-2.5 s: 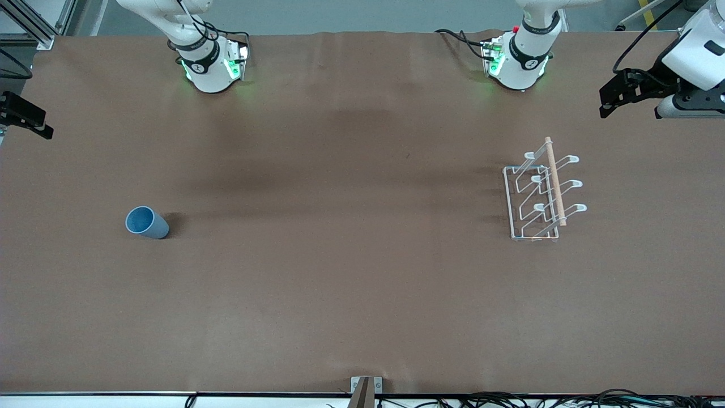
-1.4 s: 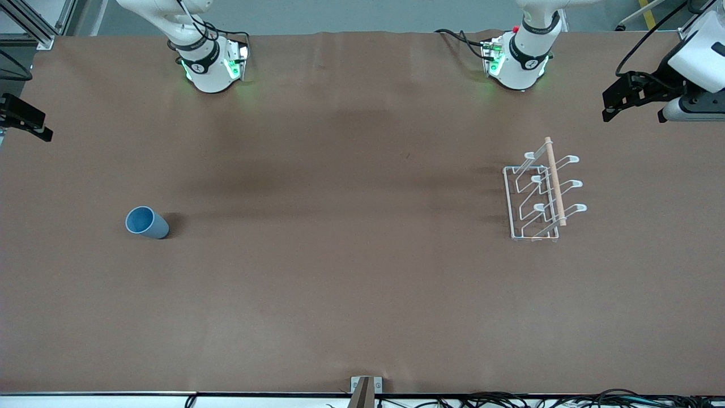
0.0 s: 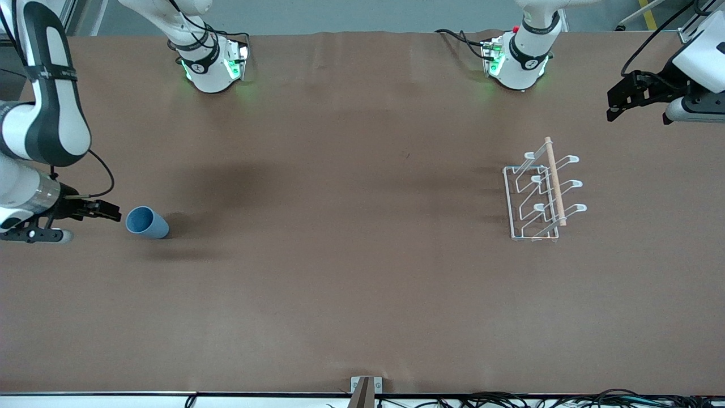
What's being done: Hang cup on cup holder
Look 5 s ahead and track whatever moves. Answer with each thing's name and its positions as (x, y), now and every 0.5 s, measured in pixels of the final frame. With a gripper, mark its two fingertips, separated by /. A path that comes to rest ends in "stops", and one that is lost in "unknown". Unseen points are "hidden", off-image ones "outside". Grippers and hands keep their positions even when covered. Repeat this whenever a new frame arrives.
blue cup: (147, 222) (147, 222) (147, 222) (148, 221) (147, 220) (147, 219) (216, 191) (286, 158) (327, 130) (345, 114) (351, 96)
robot's left gripper: (610, 118)/(662, 121) (610, 118)/(662, 121) (610, 118)/(662, 121) (610, 118)/(661, 121) (604, 117)/(655, 121) (597, 126)/(647, 130) (590, 134)/(637, 139) (537, 127)/(580, 140) (412, 80)/(448, 107) (357, 55)/(381, 90) (353, 77)/(368, 113)
robot's right gripper: (81, 216)/(116, 217) (96, 219)/(128, 221) (107, 219)/(137, 221) (119, 218)/(140, 219) (132, 218)/(134, 218) (126, 218)/(128, 218) (198, 194)/(200, 193) (272, 163)/(274, 162) (310, 138)/(311, 137) (329, 123)/(330, 121) (336, 105)/(337, 104)

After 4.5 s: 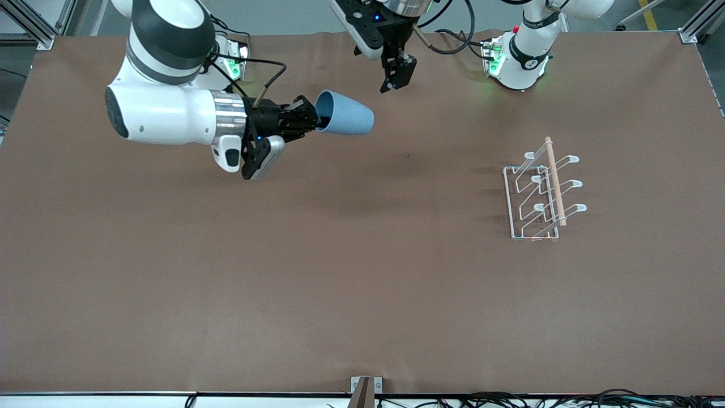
blue cup: (344, 114) (351, 97) (358, 100) (366, 106) (373, 112) (467, 153) (545, 188) (569, 198) (561, 194) (553, 195) (552, 200)
robot's left gripper: (358, 55)/(382, 89) (353, 77)/(368, 113) (350, 76)/(363, 112) (350, 80)/(361, 110) (373, 98)/(386, 126) (473, 147)/(492, 172) (557, 184)/(567, 213) (577, 189)/(581, 218) (569, 181)/(571, 210) (562, 182)/(566, 209) (563, 188)/(566, 215)
robot's right gripper: (328, 123)/(330, 122) (336, 106)/(337, 104) (340, 97)/(341, 95) (339, 97)/(340, 95) (336, 105)/(345, 89) (250, 168)/(275, 150) (129, 206)/(167, 195) (31, 167)/(78, 158) (35, 131)/(86, 128) (72, 115)/(121, 117) (60, 116)/(109, 119)

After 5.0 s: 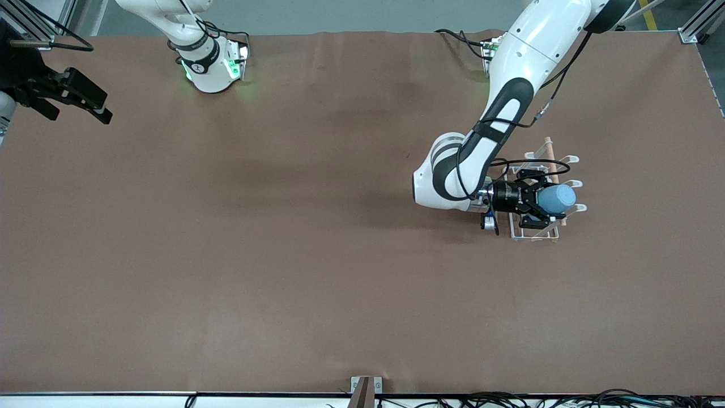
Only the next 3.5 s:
blue cup: (552, 201) (541, 206) (527, 214) stops
robot's left gripper: (563, 189)/(566, 215) (559, 189)/(563, 218) (540, 186)/(555, 210) (505, 187)/(538, 192) (540, 196)/(586, 186) (594, 154)/(644, 145) (600, 123)/(648, 118) (600, 121)/(649, 119)
robot's right gripper: (60, 116)/(108, 119) (39, 120)/(87, 124) (28, 121)/(78, 125) (35, 128)/(83, 132) (50, 142)/(95, 147) (47, 142)/(93, 147) (42, 144)/(89, 147) (40, 144)/(87, 147)

